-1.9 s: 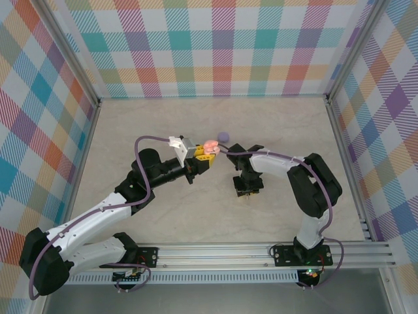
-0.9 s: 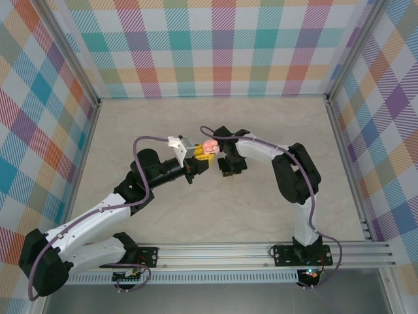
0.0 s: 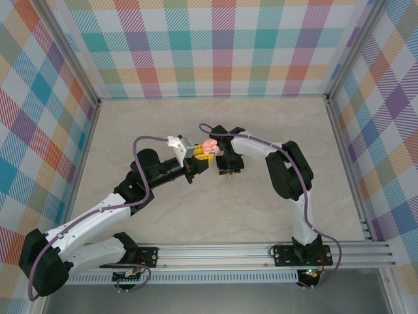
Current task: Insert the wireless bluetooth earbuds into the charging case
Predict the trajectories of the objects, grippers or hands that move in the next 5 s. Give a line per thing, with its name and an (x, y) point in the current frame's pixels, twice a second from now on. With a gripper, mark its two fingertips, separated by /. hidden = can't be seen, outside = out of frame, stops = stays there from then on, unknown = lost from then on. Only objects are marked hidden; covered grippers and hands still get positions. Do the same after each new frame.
pink charging case: (210, 146) (210, 146) (210, 146) (207, 143) (203, 141) (207, 146) (210, 148) stops
robot's left gripper: (210, 151)/(213, 154) (210, 151)/(213, 154) (210, 151)/(213, 154) (208, 149)/(211, 152) (203, 145)/(207, 148) (205, 147)/(209, 150) (212, 152)/(215, 156) stops
robot's right gripper: (224, 174)/(232, 173) (225, 174)/(230, 173) (225, 173)/(230, 173) (228, 171)/(233, 171) (228, 157)/(232, 157) (227, 141)/(231, 141) (218, 141)/(222, 140) (214, 143)/(217, 141) stops

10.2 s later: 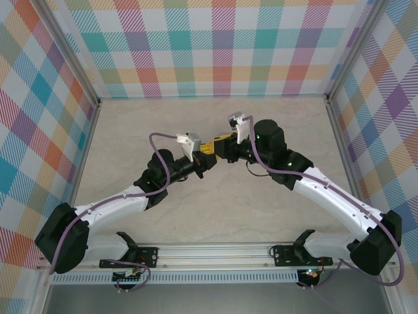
pink charging case: (213, 145) (214, 145) (215, 144) (215, 144) (215, 144) (215, 144) (214, 145) (205, 148) stops
pink earbud: hidden hidden hidden hidden hidden hidden (214, 147) (204, 149) stops
robot's left gripper: (217, 148)/(220, 151) (219, 148)/(221, 151) (220, 147)/(223, 150) (220, 147)/(222, 150) (220, 147)/(222, 150) (220, 147)/(222, 149) (216, 151)/(219, 153) (206, 152)/(209, 155) stops
robot's right gripper: (211, 143)/(215, 141) (211, 139)/(215, 137) (212, 137)/(215, 135) (212, 138)/(216, 136) (212, 139)/(216, 137) (213, 139)/(217, 137) (219, 136)/(223, 134) (228, 152)/(233, 152) (230, 173)/(234, 173) (231, 177)/(237, 177) (230, 178)/(237, 177)

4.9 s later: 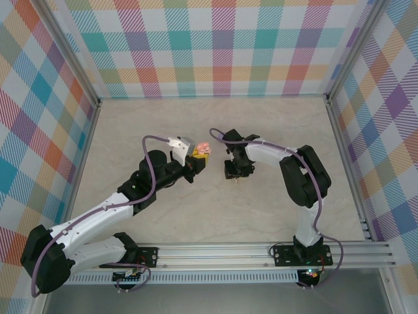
pink charging case: (204, 148) (203, 148) (202, 148) (202, 148) (203, 149) (203, 149) (206, 150) (212, 152) (215, 153) (212, 151) (211, 151)
pink earbud: (203, 150) (202, 150) (202, 150) (202, 150) (202, 150) (202, 151) (205, 151) (211, 154) (213, 154) (211, 153) (209, 152)
robot's left gripper: (204, 153)/(207, 155) (203, 153)/(206, 155) (203, 153)/(206, 155) (203, 153)/(206, 155) (203, 153)/(206, 155) (204, 153)/(207, 156) (206, 154)/(209, 155) (212, 158)/(215, 161) (216, 156)/(218, 160) (215, 154)/(217, 157) (214, 153)/(216, 156)
robot's right gripper: (230, 177)/(238, 176) (230, 178)/(237, 177) (230, 178)/(237, 177) (231, 178)/(237, 177) (232, 177)/(236, 176) (232, 165)/(236, 166) (224, 146)/(228, 146) (218, 136)/(221, 136) (211, 141)/(214, 139) (210, 142)/(213, 140) (208, 146)/(211, 144)

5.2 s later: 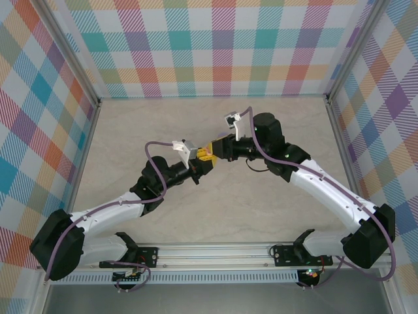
pink charging case: (210, 150) (210, 150) (210, 150) (216, 154) (222, 157) (224, 153) (223, 144) (221, 145) (223, 148) (225, 150) (225, 150)
robot's left gripper: (213, 153)/(216, 156) (213, 154)/(216, 157) (212, 155)/(215, 158) (216, 158)/(218, 162) (223, 160)/(224, 163) (224, 158)/(226, 161) (219, 145)/(223, 146) (220, 150)/(223, 150) (222, 150)/(225, 150) (220, 153)/(228, 150) (208, 151)/(221, 150)
robot's right gripper: (208, 146)/(211, 144) (207, 148)/(211, 145) (213, 146)/(220, 143) (230, 141)/(234, 140) (223, 149)/(226, 147) (229, 147)/(231, 145) (242, 147)/(247, 146) (244, 150)/(249, 149) (245, 151)/(250, 150) (245, 151)/(252, 150) (250, 149)/(258, 148)

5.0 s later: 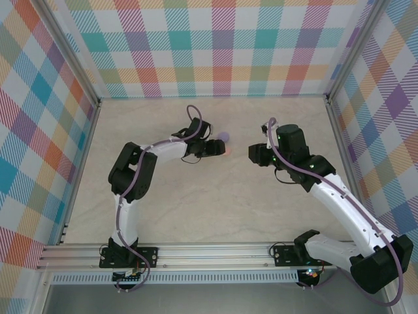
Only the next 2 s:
robot's left gripper: (209, 152)/(222, 150) (179, 144)/(195, 145) (148, 149)/(165, 151) (134, 158)/(158, 159) (136, 156)/(158, 157)
robot's right gripper: (250, 149)/(257, 148) (271, 151)/(280, 151) (289, 155)/(300, 157) (287, 156)/(305, 159) (286, 151)/(304, 154)

